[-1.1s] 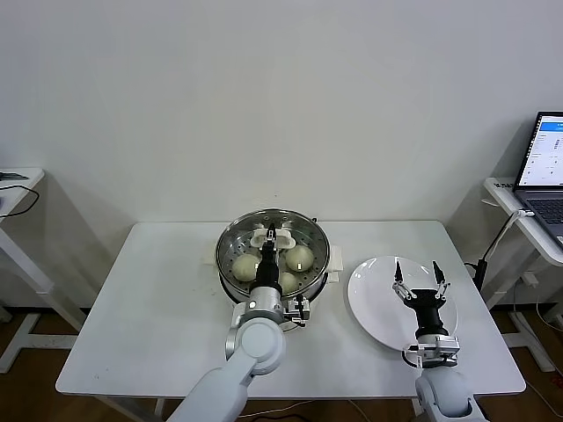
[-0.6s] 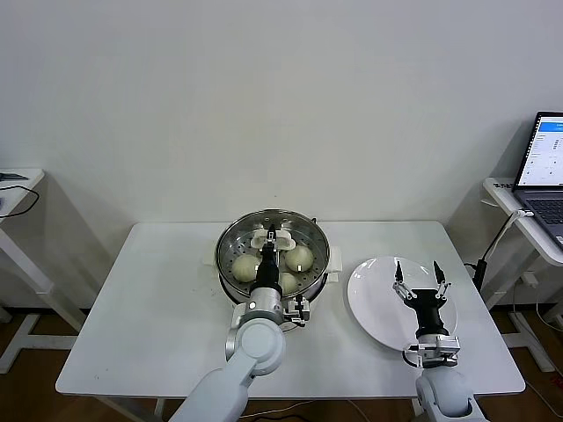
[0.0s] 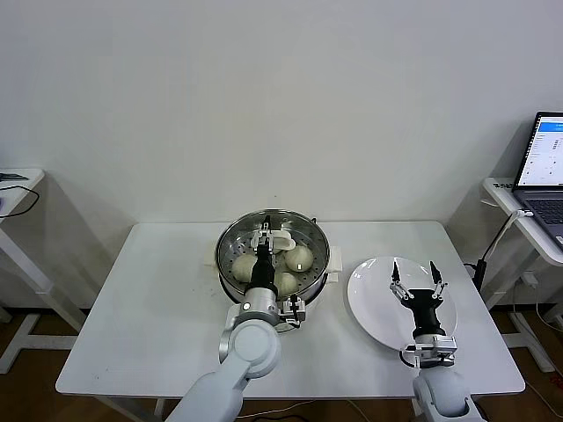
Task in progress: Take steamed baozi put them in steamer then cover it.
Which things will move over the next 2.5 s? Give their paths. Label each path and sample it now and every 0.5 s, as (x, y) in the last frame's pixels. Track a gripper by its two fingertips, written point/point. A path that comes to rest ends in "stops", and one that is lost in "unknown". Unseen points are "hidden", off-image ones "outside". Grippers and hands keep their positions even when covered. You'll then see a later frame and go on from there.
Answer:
robot's left gripper: (268, 216)/(271, 234) (262, 219)/(269, 244) (221, 208)/(241, 234) (165, 224)/(206, 238) (146, 256)/(186, 264) (140, 266)/(180, 273)
robot's right gripper: (434, 263)/(398, 263) (430, 260)/(394, 260) (434, 262)/(398, 262) (431, 267)/(396, 266) (427, 272)/(393, 271) (427, 275)/(393, 274)

